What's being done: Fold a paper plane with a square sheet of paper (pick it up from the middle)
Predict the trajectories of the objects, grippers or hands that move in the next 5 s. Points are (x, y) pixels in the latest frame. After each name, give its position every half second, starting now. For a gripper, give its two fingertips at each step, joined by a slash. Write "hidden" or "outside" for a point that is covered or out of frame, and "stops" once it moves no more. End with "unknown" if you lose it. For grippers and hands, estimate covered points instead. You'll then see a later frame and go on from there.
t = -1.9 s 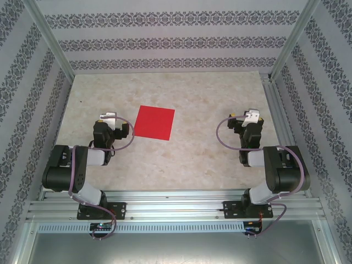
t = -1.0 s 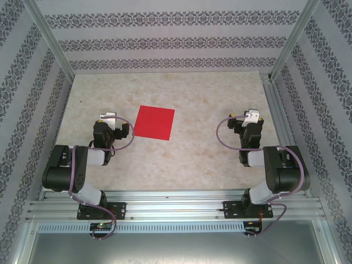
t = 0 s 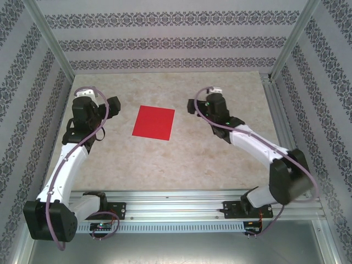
red square paper sheet: (154, 123) (154, 123) (154, 123) (162, 136) (169, 144) (170, 145) (170, 145) (169, 144) (162, 136) (160, 138) (161, 141)
robot's left gripper: (96, 106)/(115, 100) (97, 113)/(116, 106) (99, 115)/(117, 108) (99, 115)/(117, 108) (98, 117)/(116, 110) (98, 119)/(117, 111) (99, 120)/(117, 112) (99, 119)/(118, 111) (106, 124)/(123, 116) (130, 131)/(141, 126) (149, 137)/(153, 135)
robot's right gripper: (192, 102)/(211, 104) (146, 120)/(161, 117) (146, 130)/(159, 126) (155, 147)/(168, 140) (161, 147)/(178, 144) (160, 143)/(178, 142) (160, 145)/(178, 144) (162, 145)/(176, 144) (158, 138)/(163, 139) (157, 137)/(161, 138) (161, 141)/(165, 143)

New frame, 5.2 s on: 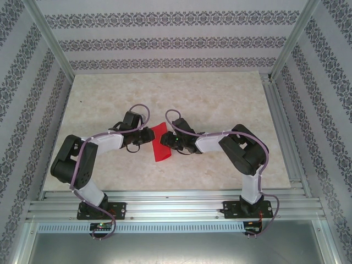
robot's left gripper: (151, 138)/(154, 137) (155, 138)/(156, 138) (155, 138)/(156, 138) (156, 138)/(156, 138) (150, 128)/(155, 126) (146, 130)/(152, 128) (151, 136)/(154, 135) (154, 138)/(156, 137) (155, 139)/(156, 139) stops

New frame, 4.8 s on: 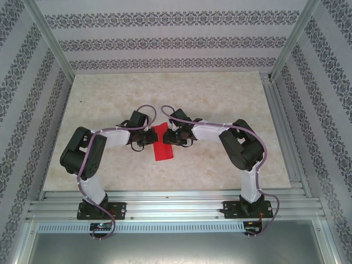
robot's left gripper: (156, 140)/(157, 140) (156, 141)/(157, 140) (153, 133)/(154, 133) (155, 139)/(157, 138) stops
robot's right gripper: (164, 143)/(169, 144) (164, 143)/(169, 144) (164, 143)/(169, 144) (164, 144)/(169, 144) (164, 143)/(169, 144) (166, 134)/(171, 135) (164, 142)/(166, 143) (167, 143)/(169, 143) (169, 149)/(170, 149) (169, 155)/(169, 155) (170, 158)/(170, 158)

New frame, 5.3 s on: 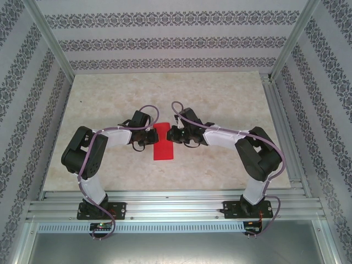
robot's left gripper: (157, 141)/(157, 141) (157, 141)/(157, 141) (157, 141)/(157, 141) (157, 141)/(157, 141) (157, 141)/(157, 141) (157, 141)/(157, 141) (157, 141)/(157, 141) (157, 141)/(157, 141) (166, 132)/(168, 132) (171, 135)/(172, 135) (170, 133)/(171, 133)
robot's right gripper: (167, 139)/(168, 139) (168, 136)/(168, 136) (167, 128)/(167, 129) (169, 129)/(169, 129) (169, 126)/(170, 126) (169, 132)/(169, 133) (167, 146)/(168, 147) (169, 149)/(170, 150) (169, 149)/(170, 150) (169, 149)/(169, 150) (170, 152)/(170, 153)

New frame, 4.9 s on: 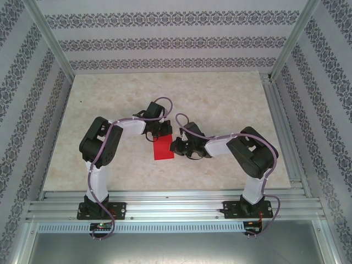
robot's left gripper: (170, 133)/(171, 133) (170, 133)/(171, 133) (171, 133)/(171, 133) (172, 134)/(174, 134) (171, 140)/(173, 139) (172, 138)/(174, 137) (168, 128)/(170, 128) (167, 123)/(168, 123) (160, 122)/(162, 121) (166, 146)/(168, 146) (165, 156)/(167, 155)
robot's right gripper: (170, 151)/(170, 151) (173, 158)/(174, 159) (169, 147)/(170, 147) (170, 150)/(171, 150) (170, 150)/(170, 150) (169, 150)/(169, 150) (170, 150)/(170, 150) (170, 150)/(170, 150) (169, 142)/(170, 142) (170, 137)/(171, 137) (169, 137)/(170, 137)

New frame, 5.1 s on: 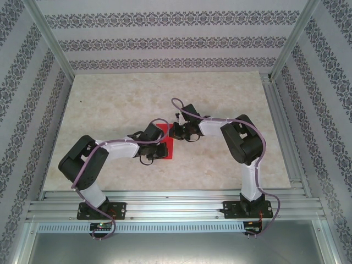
robot's left gripper: (165, 156)/(166, 156) (165, 156)/(167, 156) (166, 156)/(167, 156) (165, 156)/(168, 156) (150, 144)/(163, 141) (147, 154)/(160, 149) (150, 156)/(163, 152) (154, 157)/(167, 153) (151, 155)/(165, 152) (150, 156)/(165, 153) (154, 158)/(168, 155)
robot's right gripper: (169, 136)/(170, 137) (169, 133)/(170, 133) (172, 125)/(172, 125) (174, 120)/(175, 121) (167, 125)/(173, 126) (164, 131)/(170, 132) stops

